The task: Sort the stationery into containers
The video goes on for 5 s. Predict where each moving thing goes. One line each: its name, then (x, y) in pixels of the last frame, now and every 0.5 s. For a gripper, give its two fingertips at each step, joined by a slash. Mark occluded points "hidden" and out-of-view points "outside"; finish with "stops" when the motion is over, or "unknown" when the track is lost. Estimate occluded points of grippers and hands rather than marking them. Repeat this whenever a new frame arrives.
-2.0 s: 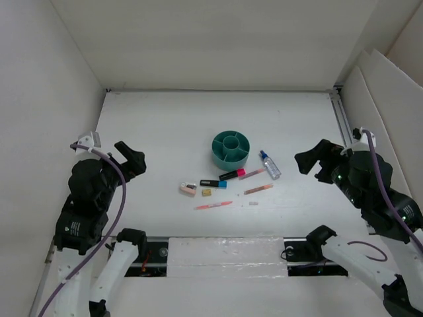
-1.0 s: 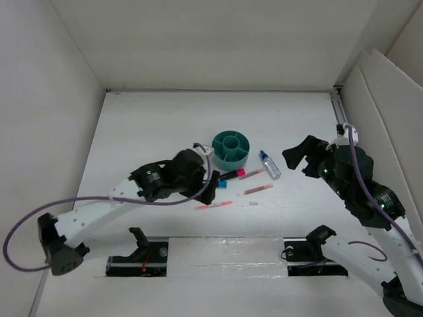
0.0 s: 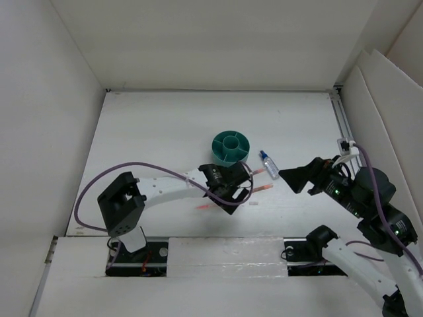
orange highlighter pen: (213, 205) (213, 205) (215, 208) (218, 213) (219, 213) (216, 206) (210, 194) (202, 180) (194, 182) (195, 185) (196, 187)
robot's left gripper: (212, 195)/(229, 209) (213, 202)/(226, 213) (212, 204)/(225, 215) (216, 208)/(222, 213) (221, 213)/(222, 213) (220, 219)/(220, 220) (217, 192)/(218, 192) (203, 172)/(205, 173) (193, 178)/(194, 178) (197, 181)/(198, 181) (199, 184)/(200, 184)
robot's right gripper: (280, 170)/(296, 167) (282, 172)/(298, 169) (285, 174)/(299, 170) (286, 176)/(300, 171) (286, 176)/(300, 171) (289, 165)/(305, 168) (279, 172)/(292, 183) (249, 192)/(261, 200) (253, 196)/(260, 205) (254, 198)/(261, 207) (253, 200)/(259, 209)

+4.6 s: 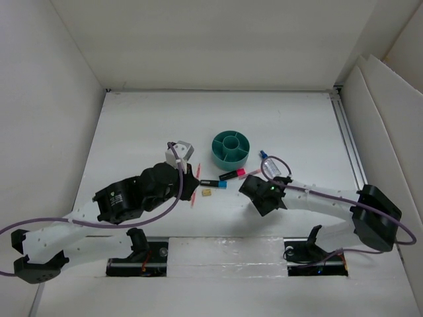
orange highlighter pen: (196, 186) (196, 187) (196, 189) (195, 189) (195, 189) (199, 191) (220, 200) (238, 202) (241, 200) (244, 198) (246, 197)
small clear pen cap: hidden hidden hidden hidden hidden hidden (262, 145) (258, 147) (257, 155) (257, 162) (257, 166)
robot's left gripper: (197, 181)/(198, 181) (199, 184)/(200, 185) (197, 184)/(198, 185) (196, 185)/(197, 186) (195, 184)/(196, 185) (197, 186)/(198, 186) (222, 196)/(223, 197) (242, 199)/(242, 199) (246, 195)/(247, 196) (248, 195)/(249, 195) (249, 192)/(249, 193)
robot's right gripper: (254, 198)/(260, 207) (253, 200)/(259, 209) (251, 199)/(257, 208) (253, 201)/(257, 208) (257, 207)/(257, 208) (256, 189)/(256, 189) (265, 142)/(265, 142) (258, 147)/(259, 147) (252, 162)/(252, 162) (254, 167)/(255, 167) (256, 167)/(256, 167)

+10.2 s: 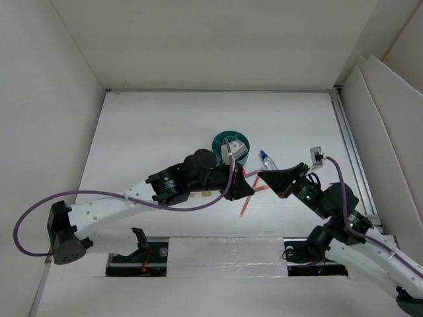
orange highlighter pen: (250, 195) (248, 193) (245, 191) (246, 189) (251, 188) (251, 188) (241, 185) stops
small clear pen cap: (260, 171) (257, 169) (254, 168) (257, 166) (259, 164) (256, 163) (248, 161) (248, 161) (252, 162) stops
robot's left gripper: (253, 190)/(254, 190) (252, 188)/(252, 188) (248, 186)/(249, 186) (249, 184)/(250, 185) (254, 183)/(255, 183) (252, 182)/(253, 183) (243, 179)/(244, 179) (241, 179)/(242, 180) (243, 179)/(244, 180) stops
robot's right gripper: (259, 172)/(259, 172) (256, 170)/(256, 170) (254, 169)/(255, 169) (256, 168)/(256, 168) (258, 165)/(258, 165) (255, 165)/(255, 165) (247, 162)/(247, 162) (246, 164)/(246, 164) (250, 165)/(251, 165) stops

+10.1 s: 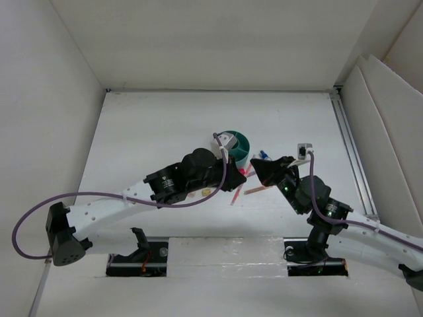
small clear pen cap: (253, 158) (253, 158) (253, 156) (254, 155) (254, 156) (253, 157) (255, 156) (257, 155) (268, 149) (272, 148) (268, 152)
robot's right gripper: (252, 159)/(253, 159) (253, 159)/(254, 159) (251, 157)/(252, 157) (252, 156)/(253, 157) (252, 158)/(253, 158) (251, 158)/(252, 158) (253, 158)/(254, 158) (256, 156)/(257, 156) (268, 150)/(269, 151) (270, 151)/(271, 150) (264, 153)/(265, 153)

